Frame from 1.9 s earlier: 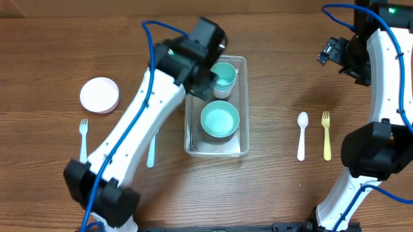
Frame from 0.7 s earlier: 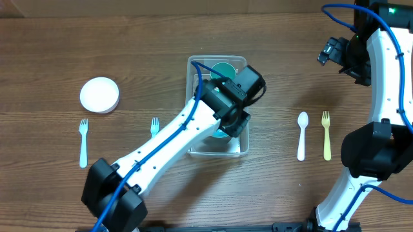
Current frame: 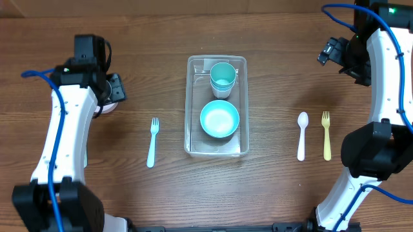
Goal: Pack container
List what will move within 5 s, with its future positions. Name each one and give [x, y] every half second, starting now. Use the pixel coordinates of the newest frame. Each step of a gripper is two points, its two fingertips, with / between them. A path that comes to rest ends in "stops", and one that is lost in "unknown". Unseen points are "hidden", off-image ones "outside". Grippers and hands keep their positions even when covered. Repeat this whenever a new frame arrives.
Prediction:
white bowl: [99, 95] hidden hidden [119, 84] [197, 90] [211, 107] [219, 118] stops
robot's left gripper: [96, 99]/[117, 93] [109, 103]/[126, 101] [116, 103]/[119, 103] [135, 82]/[135, 82] [218, 106]/[218, 106] [231, 119]/[231, 119] [225, 115]/[237, 123] [128, 132]/[158, 127] [142, 144]/[168, 143] [137, 140]/[155, 140] [144, 138]/[159, 139]

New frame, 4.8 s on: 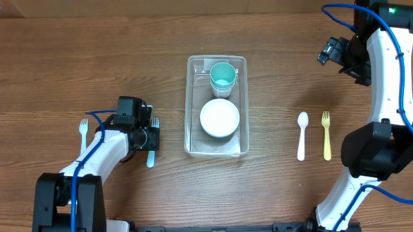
light blue plastic fork: [153, 142] [152, 142] [151, 142] [151, 143] [151, 143] [151, 145] [152, 147] [165, 102] [194, 96] [197, 106] [196, 111]
robot's left gripper: [140, 139]/[156, 139] [144, 139]/[157, 139] [147, 137]/[151, 137] [150, 114]/[156, 114] [145, 138]/[160, 137] [149, 138]/[156, 137] [150, 141]/[151, 141] [166, 97]/[167, 97] [197, 90]/[199, 90] [186, 85]/[206, 86] [125, 102]/[147, 95]

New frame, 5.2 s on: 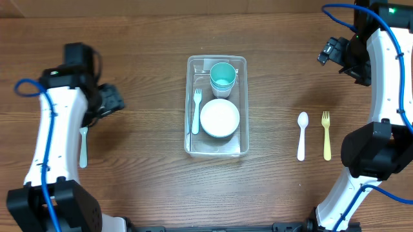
pale teal plastic fork: [83, 143] [83, 143] [83, 143] [83, 143] [86, 143] [100, 146] [101, 146] [101, 146] [101, 146] [95, 135] [90, 121]
robot's left gripper: [94, 117]/[118, 105] [78, 152]/[110, 141] [52, 158]/[85, 146] [31, 164]/[62, 146] [41, 163]/[72, 148] [71, 131]/[102, 123] [64, 127]/[97, 119] [65, 166]/[93, 145] [84, 187]/[104, 162] [67, 171]/[84, 146] [59, 145]/[77, 121]

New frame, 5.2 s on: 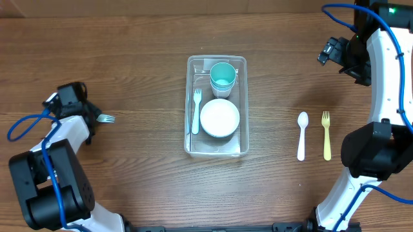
pale teal plastic fork: [90, 117] [89, 117] [89, 119] [88, 124] hidden [86, 125] hidden hidden [89, 122] stops
robot's left gripper: [59, 133]/[80, 111] [86, 122]/[110, 104] [85, 141]/[106, 119] [88, 152]/[104, 127] [85, 141]/[99, 115] [86, 140]/[102, 117] [94, 143]/[103, 124] [94, 127]/[99, 121] [92, 138]/[103, 119] [94, 129]/[98, 121] [96, 125]/[98, 120]

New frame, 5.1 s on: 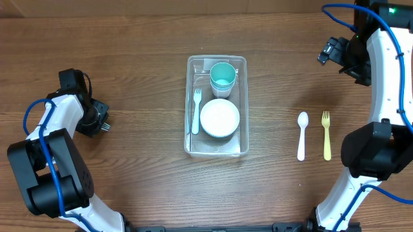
pale teal plastic fork: [86, 121] [103, 105] [144, 64] [186, 44] [202, 51] [199, 56] [187, 78] [180, 91] [179, 91] [176, 92] [172, 92]
robot's left gripper: [95, 125]/[98, 120] [91, 123]/[94, 118] [127, 87]/[132, 84] [183, 80]/[189, 78] [192, 87]/[197, 85] [185, 88]/[204, 84] [143, 83]/[170, 76] [146, 81]/[175, 79] [155, 87]/[181, 89] [159, 86]/[183, 90] [152, 94]/[174, 93]

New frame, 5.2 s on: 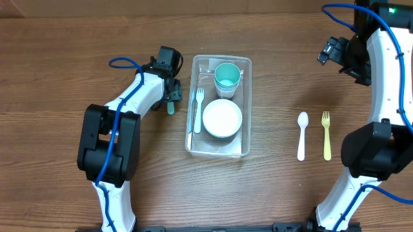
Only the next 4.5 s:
pale teal plastic fork: [171, 92] [171, 92] [170, 92] [169, 86] [167, 84] [165, 78] [185, 87] [205, 102] stops
robot's left gripper: [148, 95]/[170, 93] [161, 87]/[174, 84] [159, 86]/[174, 84] [165, 82]/[168, 82] [165, 78]/[165, 78] [164, 77]/[164, 77] [197, 82]/[198, 82] [199, 91]/[207, 91] [168, 70]/[188, 68] [103, 78]/[135, 63]

